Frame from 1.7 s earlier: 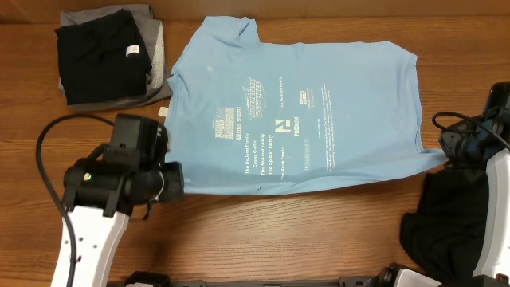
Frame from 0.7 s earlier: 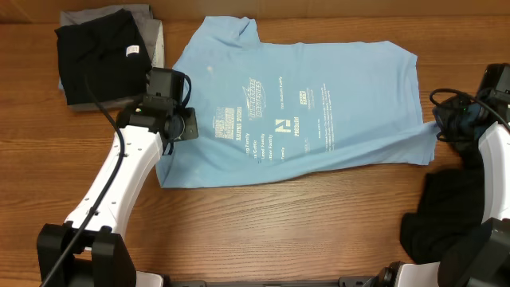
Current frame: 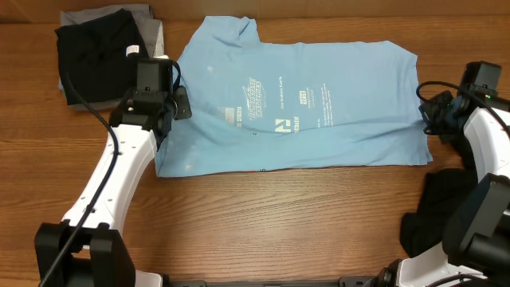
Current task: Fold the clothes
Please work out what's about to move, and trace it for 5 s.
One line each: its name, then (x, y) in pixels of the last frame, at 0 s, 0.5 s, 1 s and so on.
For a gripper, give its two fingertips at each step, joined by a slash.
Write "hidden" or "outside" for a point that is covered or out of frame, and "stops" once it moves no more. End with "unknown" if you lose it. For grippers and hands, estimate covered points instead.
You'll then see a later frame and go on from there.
robot's left gripper: (171, 99)/(171, 98) (168, 107)/(185, 105) (163, 122)/(187, 121) (189, 149)/(189, 149) (193, 160)/(193, 160) (176, 177)/(176, 177) (177, 193)/(177, 193) (175, 160)/(175, 160) (178, 144)/(178, 144) (181, 152)/(181, 152) (179, 177)/(179, 177)
robot's right gripper: (427, 119)/(428, 119) (422, 107)/(437, 129) (421, 105)/(439, 124) (411, 127)/(411, 127) (401, 143)/(401, 143) (399, 149)/(399, 149) (402, 167)/(402, 167) (411, 156)/(411, 156) stops

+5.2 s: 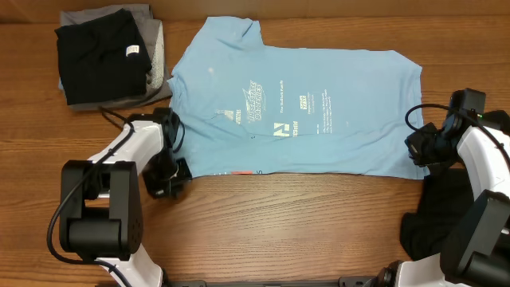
light blue t-shirt: (288, 109) (288, 109) (288, 109) (288, 109) (289, 111) (291, 116) (292, 119) (290, 120) (284, 124) (266, 143) (266, 143)
robot's left gripper: (175, 199)/(175, 199) (168, 170)/(168, 170) (177, 156)/(177, 156) (179, 171)/(179, 171) (176, 186)/(176, 186) (173, 214)/(173, 214) (171, 149)/(173, 148) (189, 154)/(189, 154) (182, 171)/(182, 171) (169, 214)/(169, 214) (155, 194)/(159, 192)
robot's right gripper: (411, 156)/(411, 156) (410, 152)/(410, 152) (398, 142)/(398, 142) (394, 159)/(394, 159) (395, 165)/(395, 165) (394, 191)/(394, 191) (404, 178)/(404, 178) (404, 176)/(404, 176) (404, 175)/(404, 175) (403, 179)/(403, 179) (393, 155)/(397, 160)

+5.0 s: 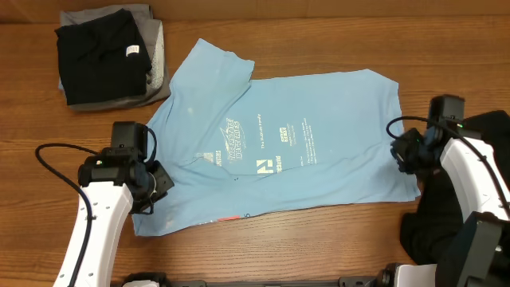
light blue t-shirt: (266, 143) (266, 143) (266, 143) (269, 146) (274, 150) stops
robot's left gripper: (155, 194)/(159, 192) (141, 198)/(175, 174) (141, 196)/(175, 173) (141, 195)/(175, 172) (152, 180)/(185, 158) (173, 97)/(208, 83) (211, 52)/(247, 50) (236, 70)/(268, 76) (226, 64)/(258, 69) (225, 63)/(255, 66) (231, 60)/(257, 63)
robot's right gripper: (393, 155)/(397, 160) (386, 158)/(387, 159) (389, 177)/(389, 177) (394, 189)/(394, 189) (414, 201)/(414, 201) (428, 124)/(450, 153) (408, 120)/(433, 146) (392, 125)/(419, 148) (392, 126)/(421, 148) (393, 121)/(421, 143) (394, 118)/(422, 140)

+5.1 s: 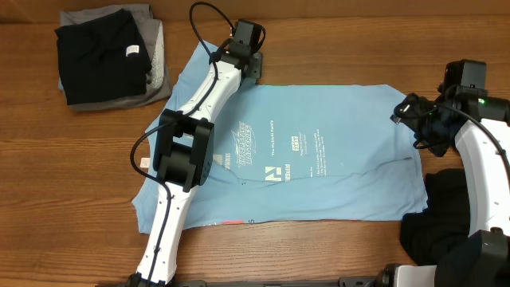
light blue t-shirt: (275, 151) (275, 151) (275, 151) (275, 151) (275, 151) (274, 151) (275, 151) (279, 159) (280, 164) (280, 171) (280, 179)
robot's left gripper: (233, 61)/(253, 62) (237, 61)/(238, 61) (237, 62)/(237, 62) (237, 64)/(237, 64) (236, 66)/(236, 66) (230, 72)/(230, 72) (223, 59)/(223, 59) (198, 89)/(199, 89) (203, 102)/(204, 102) (211, 120)/(211, 120) (199, 140)/(199, 140)
robot's right gripper: (394, 116)/(422, 139) (395, 111)/(423, 133) (397, 83)/(428, 105) (389, 85)/(419, 99) (395, 91)/(411, 98) (403, 97)/(403, 97) (408, 102)/(408, 102) (413, 112)/(413, 112) (426, 119)/(426, 119) (427, 131)/(427, 131) (427, 144)/(427, 144)

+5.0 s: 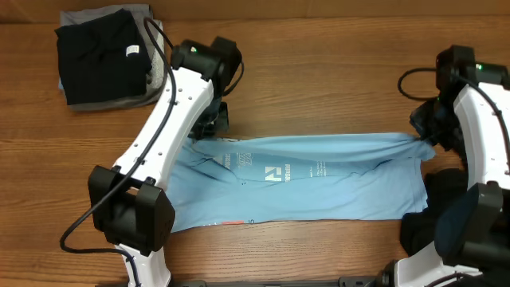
light blue t-shirt: (280, 179) (275, 183) (275, 183) (275, 183) (275, 183) (274, 183) (269, 184) (266, 185) (266, 185) (263, 186) (250, 188)
robot's left gripper: (198, 139)/(199, 139) (194, 179)/(195, 179) (176, 179)/(214, 180) (193, 152)/(223, 153) (198, 170)/(216, 172) (198, 173)/(199, 173) (171, 177)/(172, 177) (148, 185)/(167, 185) (195, 160)/(200, 160) (200, 182)/(200, 182) (178, 190)/(178, 190)
robot's right gripper: (428, 142)/(428, 142) (416, 167)/(416, 167) (401, 155)/(433, 181) (400, 152)/(433, 178) (401, 152)/(433, 178) (400, 151)/(433, 177) (397, 149)/(429, 175) (397, 149)/(428, 175) (375, 144)/(400, 161) (367, 164)/(376, 170) (362, 169)/(374, 176)

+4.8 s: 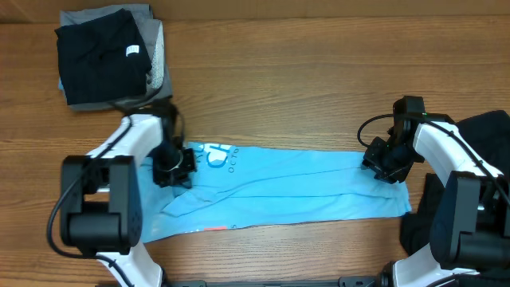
light blue t-shirt: (257, 187) (238, 189) (222, 191) (220, 191) (218, 191) (218, 191) (216, 191) (218, 191) stops
robot's left gripper: (187, 187)/(188, 187) (160, 192)/(161, 192) (154, 193)/(154, 192) (133, 192)/(134, 191) (111, 167)/(139, 147) (113, 163)/(145, 139) (113, 163)/(145, 139) (113, 164)/(145, 140) stops
robot's right gripper: (363, 169)/(375, 177) (358, 170)/(361, 172) (340, 174)/(346, 177) (349, 174)/(350, 175) (356, 138)/(392, 156) (345, 169)/(376, 188) (339, 187)/(347, 194) (369, 186)/(370, 187) (365, 156)/(366, 157) (301, 165)/(302, 165) (257, 176)/(279, 180)

